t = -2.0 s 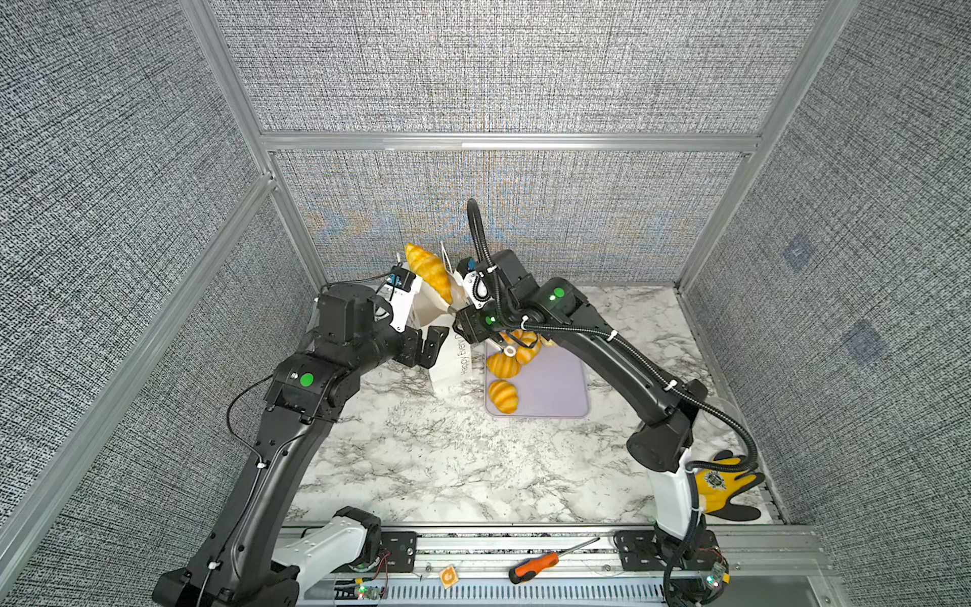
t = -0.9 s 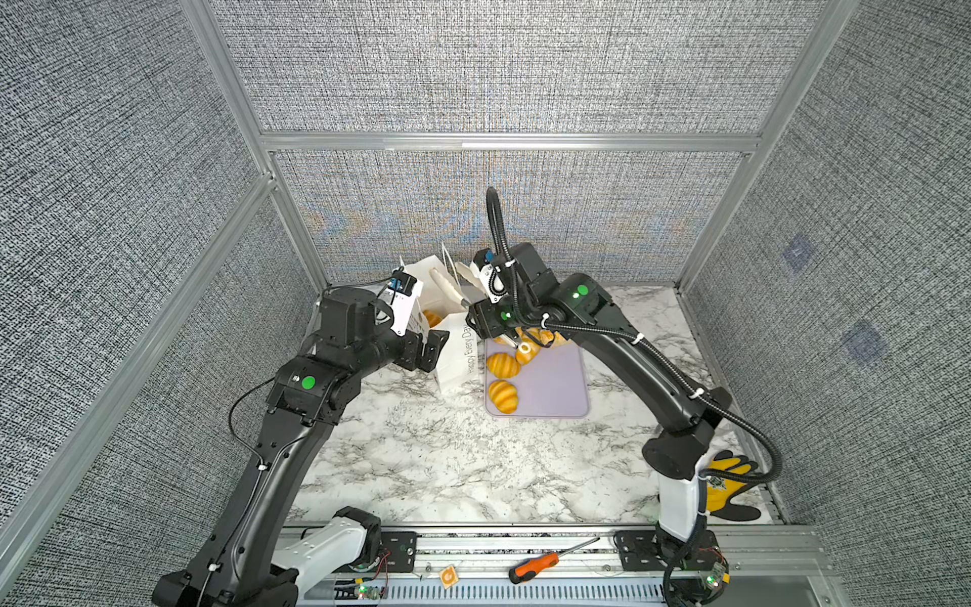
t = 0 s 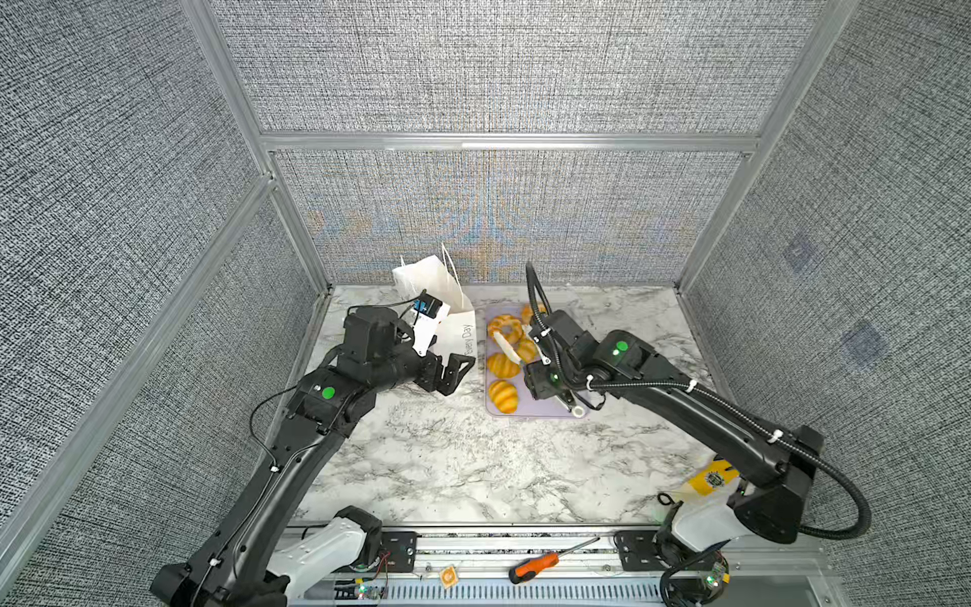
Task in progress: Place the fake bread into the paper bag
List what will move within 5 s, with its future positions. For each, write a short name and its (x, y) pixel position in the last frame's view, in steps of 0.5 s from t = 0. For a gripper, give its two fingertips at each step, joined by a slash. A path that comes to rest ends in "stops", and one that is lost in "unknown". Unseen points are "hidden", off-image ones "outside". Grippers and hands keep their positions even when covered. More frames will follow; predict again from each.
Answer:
striped oval bun: (502, 396) (502, 396) (501, 394) (501, 392) (502, 391) (508, 389) (509, 380) (505, 366) (496, 329) (476, 296) (450, 278)
left gripper: (454, 355)/(475, 358) (462, 371)/(481, 377) (467, 378)/(485, 384) (466, 378)/(485, 384) (464, 380)/(483, 386) (462, 382)/(481, 388) (457, 368)/(475, 374) (451, 344)/(469, 349) (456, 333)/(475, 338) (446, 316)/(463, 321) (438, 311)/(455, 314)
right gripper: (495, 332)/(525, 325) (491, 372)/(517, 363) (488, 393)/(513, 379) (488, 397)/(510, 380) (491, 397)/(511, 381) (499, 395)/(516, 381) (499, 383)/(519, 371) (493, 364)/(519, 355) (482, 330)/(509, 323) (464, 299)/(490, 292) (438, 282)/(462, 275)

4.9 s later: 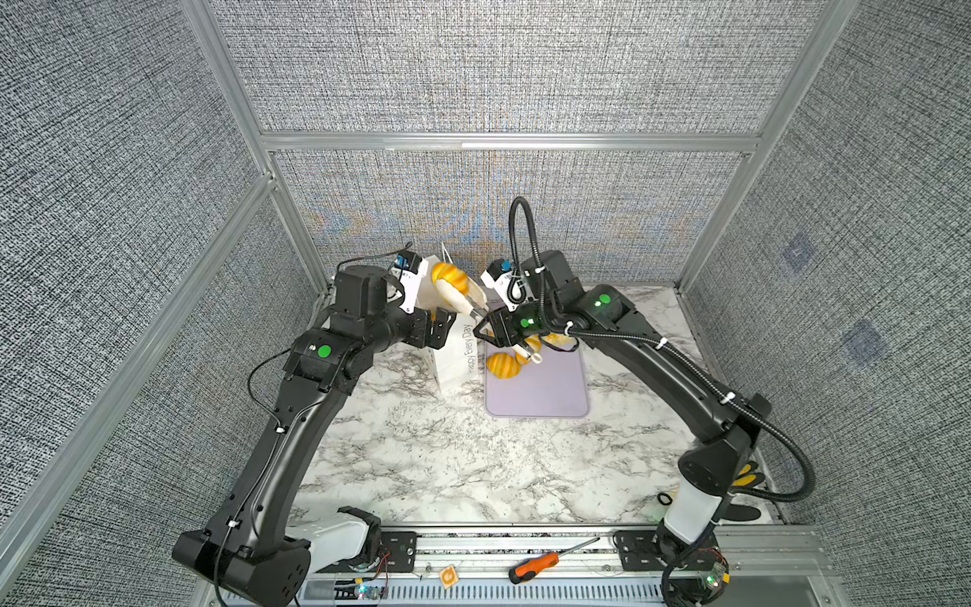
left gripper: (439, 311)/(455, 314) (438, 312)/(454, 315) (437, 313)/(454, 316) (443, 316)/(460, 320) (449, 319)/(467, 323) (460, 328)/(478, 334) (473, 340)/(493, 347) (473, 348)/(493, 355) stops
right gripper: (439, 282)/(463, 275) (432, 284)/(457, 276) (427, 285)/(454, 276) (440, 287)/(466, 277) (452, 288)/(477, 277) (475, 315)/(499, 302) (502, 354)/(526, 338) (496, 359)/(519, 343) (492, 368)/(514, 351) (488, 376)/(513, 358) (485, 380)/(510, 362)

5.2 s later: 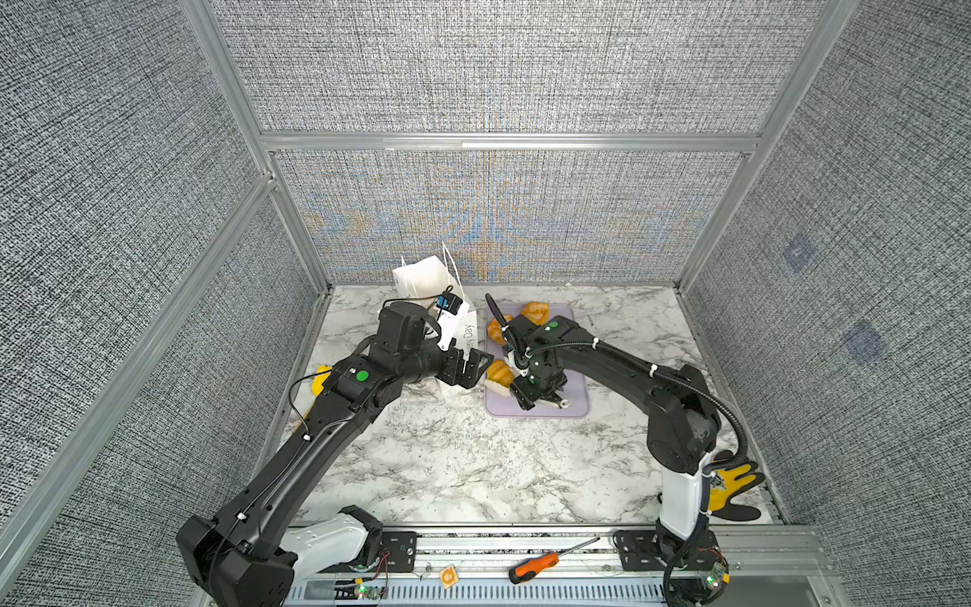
striped oval bun: (502, 373) (502, 372) (502, 372) (502, 372) (504, 373) (507, 368) (507, 348) (502, 317) (482, 290) (446, 278) (440, 281)
left gripper: (473, 349)/(493, 357) (473, 350)/(493, 358) (472, 354)/(492, 361) (470, 358)/(489, 366) (469, 358)/(487, 366) (468, 356)/(486, 361) (459, 343)/(477, 347) (448, 328)/(467, 331) (440, 321)/(460, 323) (434, 320)/(452, 320) (431, 320)/(449, 322)
right gripper: (484, 379)/(508, 361) (486, 379)/(508, 361) (487, 379)/(508, 361) (487, 379)/(508, 361) (491, 379)/(508, 362) (494, 373)/(513, 357) (492, 352)/(517, 337) (486, 319)/(516, 309) (467, 293)/(498, 286) (431, 282)/(460, 273) (423, 285)/(457, 275)

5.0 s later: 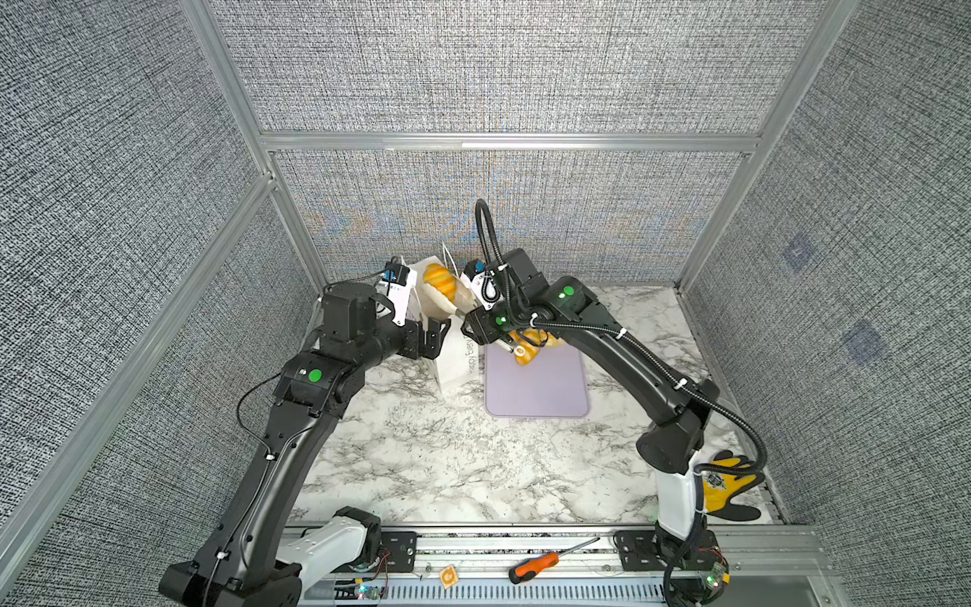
left gripper: (431, 320)/(449, 322) (432, 322)/(451, 322) (436, 323)/(456, 324) (445, 323)/(466, 326) (461, 331)/(482, 335) (471, 341)/(491, 347) (473, 352)/(492, 358) stops
right gripper: (423, 285)/(457, 275) (423, 288)/(457, 276) (442, 287)/(473, 274) (475, 292)/(507, 279) (509, 303)/(539, 296) (519, 324)/(547, 318) (511, 343)/(538, 336) (514, 344)/(538, 337) (518, 343)/(541, 337) stops

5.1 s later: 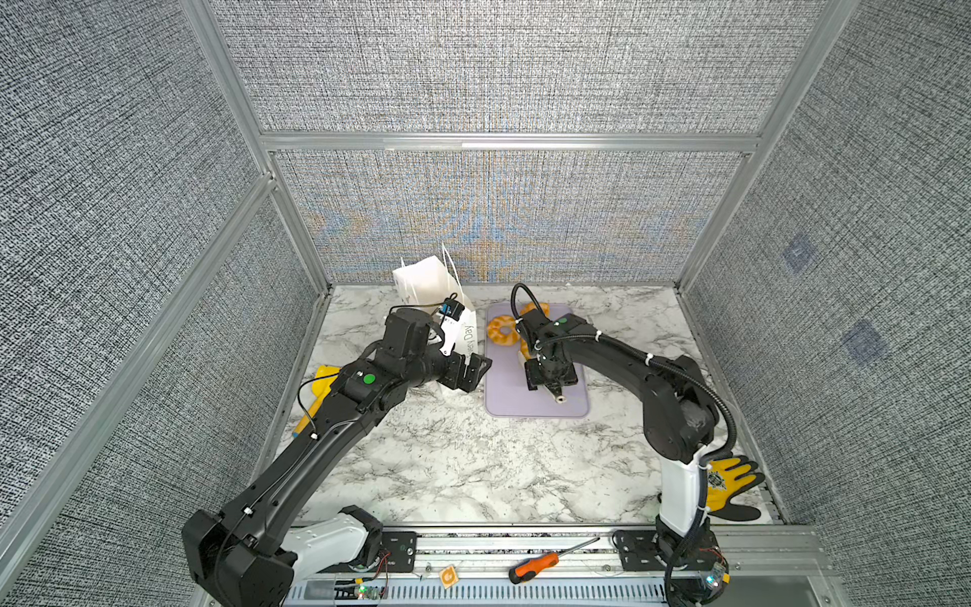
striped croissant roll: (529, 348) (531, 348) (532, 349) (536, 355) (529, 346) (524, 326) (516, 303) (491, 278) (454, 280) (437, 281) (435, 288)
left gripper: (473, 354)/(492, 360) (472, 355)/(489, 360) (469, 354)/(487, 358) (469, 352)/(488, 357) (473, 344)/(492, 349) (471, 332)/(491, 335) (457, 316)/(478, 319) (439, 307)/(460, 308) (423, 310)/(443, 311) stops
right gripper: (520, 340)/(543, 335) (520, 343)/(543, 338) (523, 346)/(543, 341) (527, 357)/(547, 348) (521, 352)/(544, 343) (516, 334)/(538, 327) (506, 311)/(531, 307) (481, 287)/(508, 284) (445, 291)/(471, 284) (427, 289)/(454, 281) (426, 292)/(455, 283)

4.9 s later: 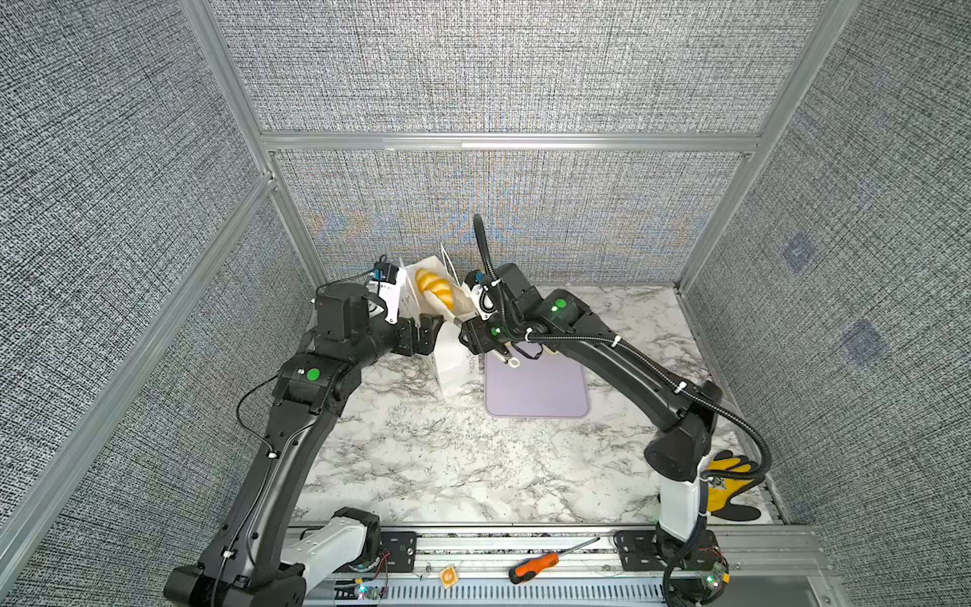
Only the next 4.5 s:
braided golden pastry: (561, 338) (561, 338) hidden (561, 338) (561, 338) (561, 338) hidden (552, 346) (538, 362) (540, 360)
left gripper: (423, 316)/(443, 317) (425, 318)/(446, 320) (441, 323)/(463, 324) (471, 336)/(492, 342) (485, 348)/(506, 355) stops
right gripper: (425, 293)/(454, 284) (432, 285)/(460, 276) (481, 280)/(514, 276) (543, 303)/(569, 300) (546, 321)/(573, 317) (540, 331)/(567, 327) (540, 336)/(564, 331) (540, 346)/(561, 340) (524, 367)/(547, 354) (530, 369)/(551, 355)

